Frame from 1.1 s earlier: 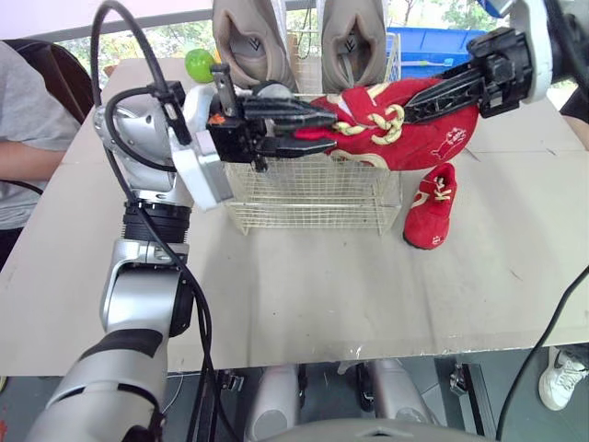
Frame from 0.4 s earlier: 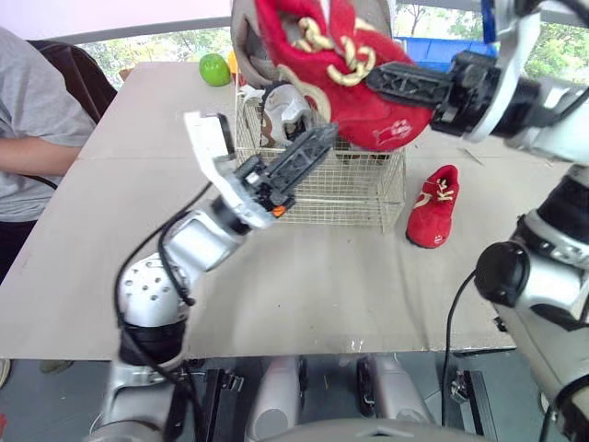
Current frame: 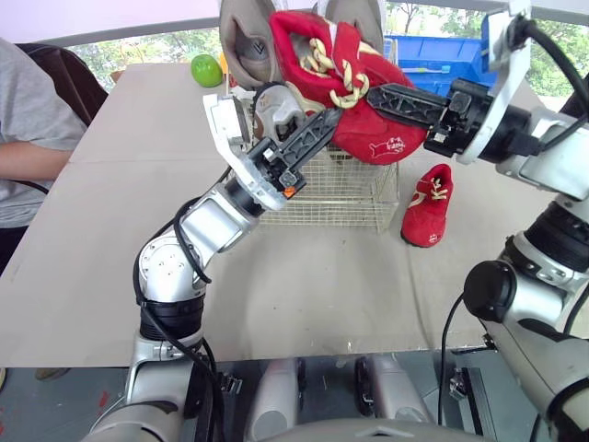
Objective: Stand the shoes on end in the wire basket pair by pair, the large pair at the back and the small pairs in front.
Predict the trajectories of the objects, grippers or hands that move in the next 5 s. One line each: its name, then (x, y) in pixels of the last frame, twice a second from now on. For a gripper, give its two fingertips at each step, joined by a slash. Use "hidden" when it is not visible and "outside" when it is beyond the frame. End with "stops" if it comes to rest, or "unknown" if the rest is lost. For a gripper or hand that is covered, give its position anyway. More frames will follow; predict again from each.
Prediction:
small red shoe: (347, 87) (255, 95) (268, 128) (282, 162) (294, 174) (299, 174) (286, 175) (272, 174) (279, 172) (298, 175) (304, 178)
left gripper: (337, 109)/(342, 110) (245, 119)/(247, 125) (251, 139)/(255, 158) (257, 160)/(264, 191) (257, 158)/(272, 198) (275, 152)/(291, 187) (271, 158)/(275, 168) (249, 164)/(257, 172) (194, 146)/(235, 149) (259, 170)/(290, 200) (278, 144)/(311, 180)
right gripper: (366, 96)/(372, 97) (369, 234)/(395, 179) (375, 237)/(402, 181) (381, 239)/(409, 184) (405, 231)/(435, 188) (407, 237)/(434, 188) (397, 250)/(421, 192) (386, 245)/(408, 188) (412, 218)/(442, 183) (429, 200)/(460, 184) (412, 208)/(436, 169)

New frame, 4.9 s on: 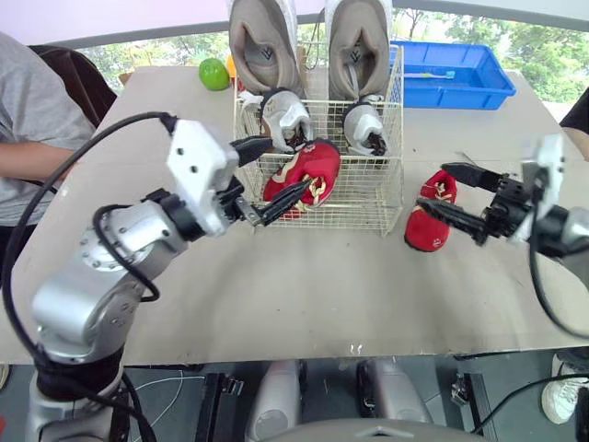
small red shoe: (304, 178) (306, 179) (278, 178) (257, 177) (272, 179) stops
small red shoe: (429, 208) (429, 208) (429, 208) (429, 208) (429, 208) (429, 208) (429, 208) (443, 189) (414, 158) (361, 144) (355, 187)
cream wire basket: (317, 147) (317, 147) (314, 150) (312, 152) stops
left gripper: (273, 142)/(313, 181) (295, 155)/(305, 175) (263, 163)/(271, 175) (237, 170)/(244, 176) (218, 178)/(258, 180) (267, 203)/(293, 233) (308, 229)/(326, 280) (322, 234)/(338, 288) (301, 227)/(319, 275) (273, 222)/(293, 264) (267, 230)/(288, 269)
right gripper: (416, 201)/(441, 167) (398, 235)/(418, 179) (383, 237)/(402, 183) (371, 239)/(391, 187) (381, 232)/(405, 184) (417, 216)/(446, 191) (433, 207)/(450, 199) (454, 187)/(460, 184) (429, 165)/(438, 160) (377, 164)/(388, 155) (379, 220)/(392, 208)

